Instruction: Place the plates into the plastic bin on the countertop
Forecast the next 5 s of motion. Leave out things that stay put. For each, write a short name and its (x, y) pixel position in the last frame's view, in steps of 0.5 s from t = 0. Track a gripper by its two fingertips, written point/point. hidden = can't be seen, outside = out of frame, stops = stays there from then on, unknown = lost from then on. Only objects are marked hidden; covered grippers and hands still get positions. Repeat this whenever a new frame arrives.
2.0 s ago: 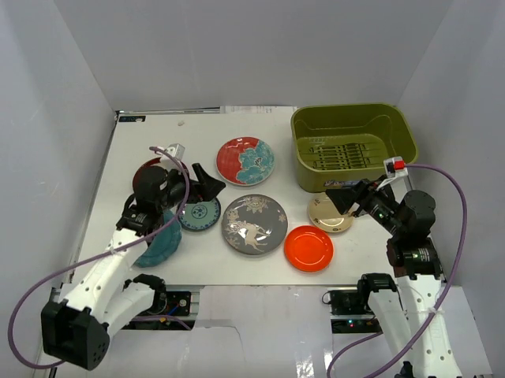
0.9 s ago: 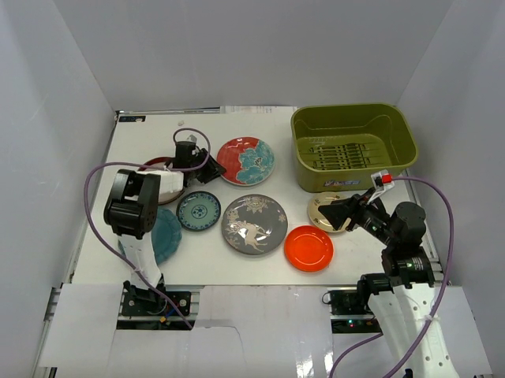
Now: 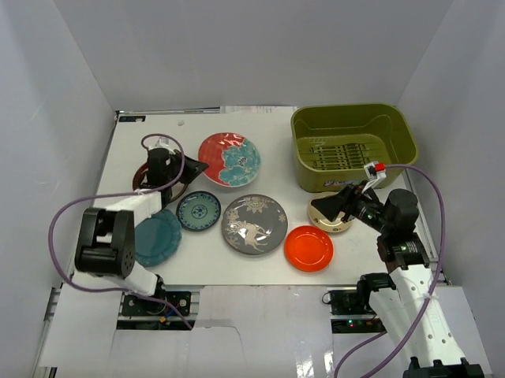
red and teal floral plate: (230, 160) (242, 181) (248, 198) (265, 177) (314, 156) (335, 152) (333, 157) stops
grey reindeer plate: (254, 224) (254, 224) (254, 224) (254, 224) (254, 224) (254, 224) (254, 224) (256, 224) (254, 226) (255, 231) (264, 208)
robot's left gripper: (207, 165)/(207, 165) (212, 183)/(212, 183) (218, 196)/(218, 196) (210, 200)/(219, 197) (205, 228)/(217, 221) (210, 241)/(225, 234) (223, 236)/(234, 231) (228, 231)/(232, 229) (222, 228)/(222, 228) (228, 233)/(228, 233) (233, 227)/(233, 227)
robot's right gripper: (312, 201)/(324, 198) (279, 197)/(293, 192) (272, 192)/(278, 191) (286, 173)/(287, 173) (366, 132)/(367, 133) (351, 147)/(358, 151) (356, 126)/(375, 137) (308, 168)/(327, 171) (285, 225)/(300, 222) (278, 226)/(293, 223) (283, 224)/(286, 223)

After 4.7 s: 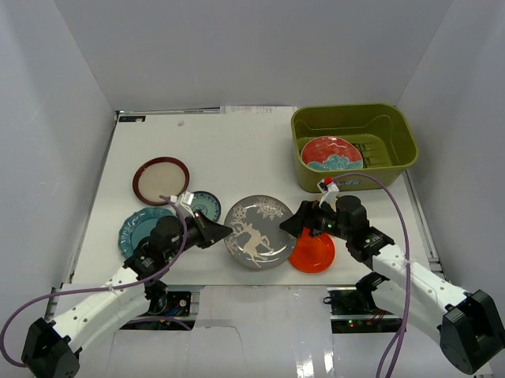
grey reindeer plate: (260, 232) (269, 186) (327, 112) (340, 141) (339, 149) (338, 154) stops
maroon-rimmed beige plate: (161, 181) (161, 181) (161, 181) (161, 181) (161, 181) (161, 181) (161, 181) (162, 179) (164, 168) (201, 170) (232, 174)
robot's left gripper: (231, 229)/(231, 229) (227, 222)/(237, 220) (210, 203)/(228, 202) (202, 203)/(223, 202) (201, 183)/(226, 177) (151, 171)/(169, 154) (126, 197)/(138, 179) (138, 190)/(143, 183) (144, 181)/(144, 181) (183, 168)/(183, 168) (207, 183)/(207, 183)
robot's right gripper: (280, 224)/(296, 222) (282, 216)/(282, 216) (353, 117)/(353, 117) (360, 144)/(360, 144) (350, 145)/(360, 153) (350, 139)/(371, 150) (343, 140)/(366, 151) (326, 161)/(335, 162) (281, 181)/(296, 179) (253, 170)/(270, 165) (255, 171)/(267, 169)

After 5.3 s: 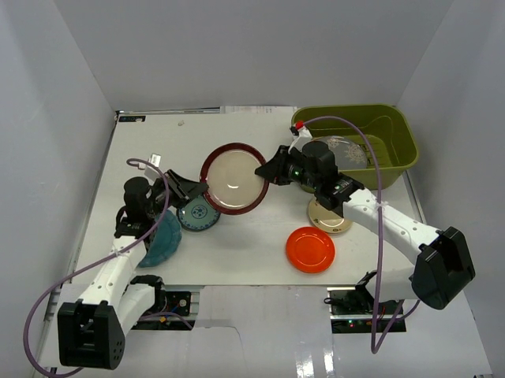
maroon-rimmed beige plate: (234, 179) (304, 141) (336, 149) (337, 152) stops
teal scalloped plate: (150, 237) (150, 237) (150, 237) (150, 237) (150, 237) (150, 237) (147, 238) (164, 241) (270, 148) (343, 120) (346, 141)
robot's left gripper: (205, 187)/(208, 185) (206, 189)/(219, 192) (210, 200)/(225, 208) (205, 197)/(222, 204) (171, 176)/(195, 177) (151, 180)/(177, 176) (148, 181)/(174, 177) (148, 179)/(174, 175) (163, 170)/(188, 163) (170, 201)/(189, 189) (173, 223)/(188, 209)
robot's right gripper: (258, 170)/(260, 170) (324, 137)/(327, 139) (356, 148)/(359, 150) (361, 127)/(382, 140) (256, 188)/(262, 187) (189, 242)/(202, 242) (167, 238)/(171, 238) (183, 235)/(184, 235) (280, 148)/(281, 148) (371, 142)/(372, 143) (365, 141)/(374, 151)

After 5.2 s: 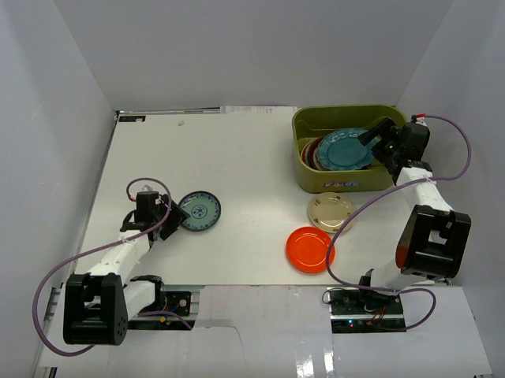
teal scalloped plate: (347, 150) (337, 155) stops
small blue patterned plate: (199, 211) (200, 208) (219, 173) (262, 158) (311, 136) (339, 135) (338, 151) hidden hidden hidden hidden
small cream plate: (331, 213) (331, 213) (331, 213) (332, 212) (364, 177) (383, 143) (362, 141) (345, 148) (337, 154) stops
orange plate: (310, 250) (310, 250) (310, 250) (310, 250) (310, 250) (310, 250) (310, 250) (310, 250) (310, 250) (310, 230) (318, 174)
robot's left gripper: (176, 227)/(188, 215) (182, 219)/(182, 219) (193, 189)/(193, 189) (237, 163)/(237, 163) (293, 123)/(293, 123) (319, 140)/(319, 140) (317, 137)/(337, 135) (262, 152)/(282, 152) (267, 237)/(285, 239) (292, 240)/(292, 240) (287, 148)/(287, 148)
robot's right gripper: (361, 137)/(377, 153) (366, 146)/(385, 161) (350, 213)/(365, 227) (351, 219)/(351, 219) (383, 187)/(383, 187) (416, 144)/(416, 144) (389, 140)/(389, 141) (357, 149)/(362, 153) (356, 138)/(376, 148) (340, 190)/(358, 196) (352, 204)/(352, 204)

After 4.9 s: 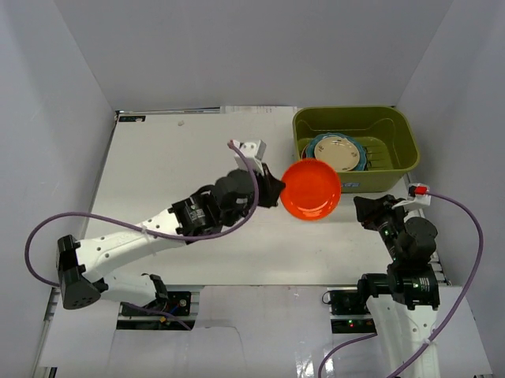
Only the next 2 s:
orange plate: (310, 189) (344, 127) (336, 150) stops
robot's left gripper: (283, 183)/(283, 183) (322, 121)/(322, 121) (315, 130)/(337, 130) (271, 107)/(296, 114) (189, 198)/(209, 205)
robot's right gripper: (355, 197)/(359, 198) (336, 221)/(336, 221) (331, 224)/(331, 224) (335, 197)/(351, 198) (357, 176)/(381, 177)

